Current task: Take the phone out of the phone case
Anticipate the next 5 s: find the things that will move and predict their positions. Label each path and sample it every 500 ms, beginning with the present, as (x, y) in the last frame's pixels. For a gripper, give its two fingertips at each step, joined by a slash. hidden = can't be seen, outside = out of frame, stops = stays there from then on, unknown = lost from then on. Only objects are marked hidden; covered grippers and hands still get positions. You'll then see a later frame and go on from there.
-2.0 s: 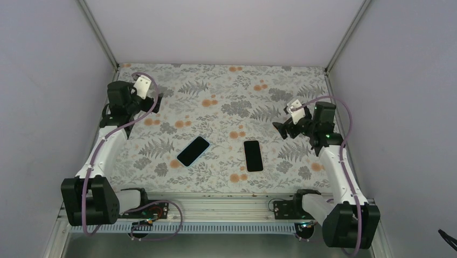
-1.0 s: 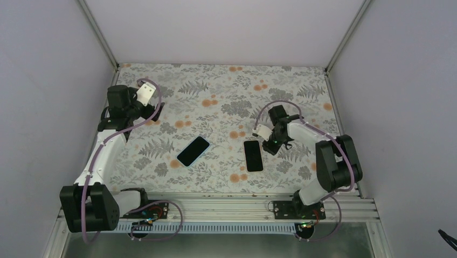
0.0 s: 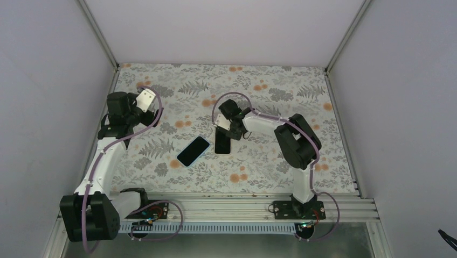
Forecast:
black phone: (223, 140) (220, 142) (219, 150) (221, 155) (221, 155) (221, 155) (221, 155) (225, 149) (218, 133) (209, 123) (206, 123)
beige phone case: (223, 140) (220, 142) (219, 150) (221, 155) (221, 155) (221, 155) (221, 155) (225, 149) (218, 133) (209, 123) (206, 123)
phone in light blue case: (193, 151) (193, 152) (187, 158) stops
robot's left gripper: (141, 96)/(162, 109) (141, 97)/(162, 109) (137, 98)/(158, 110) (133, 99)/(155, 111) (133, 100)/(154, 111) (133, 102)/(155, 113) (137, 103)/(157, 113) (165, 102)/(180, 115) (192, 112)/(199, 121) (200, 111)/(204, 117) (201, 117)/(201, 117)
robot's right gripper: (235, 130)/(235, 129) (221, 125)/(221, 125) (215, 137)/(221, 120) (218, 150)/(228, 133) (218, 162)/(228, 146) (217, 164)/(227, 148) (217, 162)/(225, 147) (220, 155)/(228, 140) (215, 135)/(225, 119) (204, 124)/(214, 108) (204, 127)/(214, 110)

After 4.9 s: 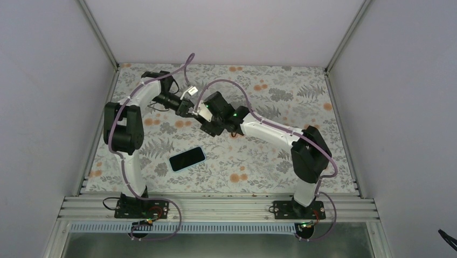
black phone: (206, 123) (209, 121) (213, 116) (214, 123) (214, 121) (215, 119) (219, 138) (220, 133) stops
beige phone case: (206, 123) (209, 121) (214, 116) (214, 123) (214, 121) (216, 118) (219, 138) (220, 132) stops
robot's left gripper: (201, 116)/(202, 116) (202, 118)/(202, 118) (203, 111)/(204, 113) (205, 117)/(205, 119) (207, 119)/(207, 120) (208, 118)/(208, 119) (211, 132)/(211, 134) (212, 128)/(212, 130) stops
robot's right gripper: (205, 126)/(214, 110) (212, 133)/(220, 112) (232, 129)/(236, 114) (231, 132)/(235, 119) (231, 133)/(235, 120) (232, 127)/(236, 115) (232, 109)/(238, 96) (242, 134)/(246, 119) (240, 143)/(242, 129) (239, 138)/(242, 125) (240, 134)/(243, 121)

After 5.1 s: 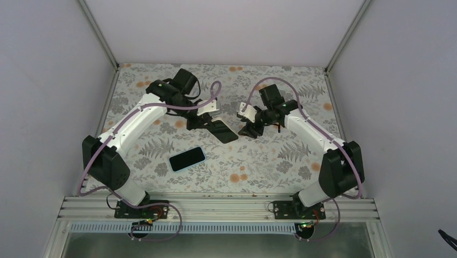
black phone: (221, 131) (221, 132) (221, 132) (221, 132) (221, 132) (218, 131) (215, 132) (210, 133) (208, 132) (209, 127) (204, 122)
beige phone case: (222, 130) (222, 131) (221, 131) (221, 131) (221, 131) (219, 131) (215, 131) (210, 133) (208, 132) (209, 127) (204, 122)
robot's left gripper: (214, 125)/(214, 127) (213, 127)/(213, 128) (213, 127)/(213, 128) (213, 127)/(213, 128) (214, 127)/(214, 128) (211, 126)/(211, 128) (209, 124)/(209, 126) (204, 126)/(204, 128) (200, 124)/(200, 126) (201, 118)/(202, 119) (200, 95)/(204, 109)
robot's right gripper: (239, 133)/(243, 120) (241, 136)/(244, 123) (240, 138)/(243, 125) (240, 139)/(243, 126) (239, 139)/(242, 126) (234, 135)/(238, 123) (229, 132)/(234, 118) (217, 137)/(217, 122) (213, 136)/(209, 123) (213, 128)/(213, 127) (210, 129)/(210, 128)

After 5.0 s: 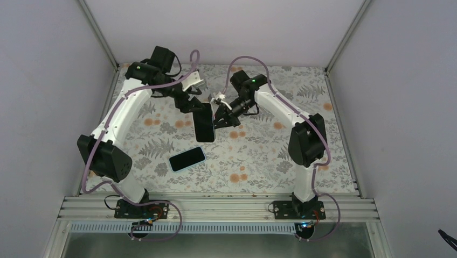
black phone: (204, 122) (210, 104) (222, 72) (229, 55) (231, 53) (231, 52) (230, 51) (227, 50) (227, 52) (228, 56) (225, 57)
beige phone case: (204, 122) (210, 104) (222, 72) (229, 55) (231, 53) (231, 52) (230, 51) (227, 50) (228, 52) (229, 57) (226, 58)
robot's left gripper: (200, 93)/(204, 108) (197, 69)/(203, 94) (205, 71)/(216, 97) (209, 63)/(224, 83) (216, 63)/(230, 82) (216, 58)/(232, 77) (212, 53)/(229, 69) (208, 52)/(222, 63) (213, 57)/(221, 63) (215, 61)/(216, 62) (195, 50)/(196, 51)
robot's right gripper: (210, 128)/(210, 128) (215, 111)/(214, 111) (227, 77)/(228, 76) (234, 63)/(235, 63) (234, 63)/(235, 63) (235, 64)/(236, 64) (233, 61)/(234, 61) (229, 63)/(230, 63) (230, 67)/(231, 66) (231, 77)/(231, 77) (240, 97)/(240, 97)

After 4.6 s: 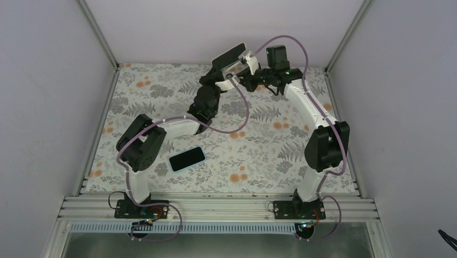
beige phone case: (230, 58) (224, 58) (222, 57) (231, 57) (232, 54) (232, 52) (231, 50) (230, 51) (233, 69) (239, 103) (256, 135)
robot's left gripper: (215, 63)/(216, 64) (196, 54)/(198, 55) (210, 68)/(211, 68) (215, 64)/(216, 65) (219, 64)/(220, 64) (219, 61)/(221, 61) (218, 61)/(220, 62) (218, 63)/(219, 63) (217, 63)/(218, 63) (228, 68)/(230, 68) (219, 73)/(220, 73)
robot's right gripper: (233, 81)/(233, 80) (244, 97)/(245, 97) (240, 74)/(247, 70) (236, 72)/(241, 69) (232, 76)/(235, 72) (229, 73)/(230, 68) (227, 70)/(229, 65) (226, 68)/(228, 63) (226, 66)/(229, 62) (242, 46)/(244, 46) (253, 49)/(258, 48)

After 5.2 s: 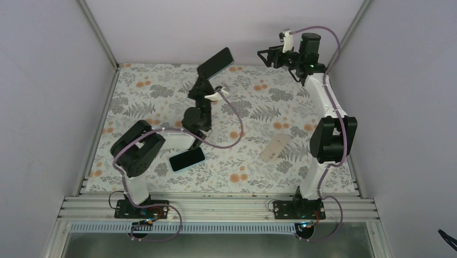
black phone: (216, 63) (178, 83) (178, 110) (184, 118) (189, 121) stops
robot's left gripper: (202, 73)/(203, 73) (167, 90)/(168, 90) (167, 112)/(168, 113) (171, 114)/(171, 129) (183, 113)/(182, 134) (175, 93)/(182, 115) (128, 78)/(149, 91) (122, 88)/(144, 99) (120, 90)/(142, 100) (117, 94)/(140, 103) (116, 96)/(138, 104)
robot's right gripper: (259, 53)/(270, 50) (265, 93)/(282, 83) (269, 105)/(287, 93) (270, 105)/(288, 93) (269, 111)/(285, 98) (248, 132)/(255, 113) (204, 159)/(200, 139) (189, 168)/(182, 149) (163, 153)/(163, 152) (164, 169)/(164, 169) (172, 165)/(172, 165)

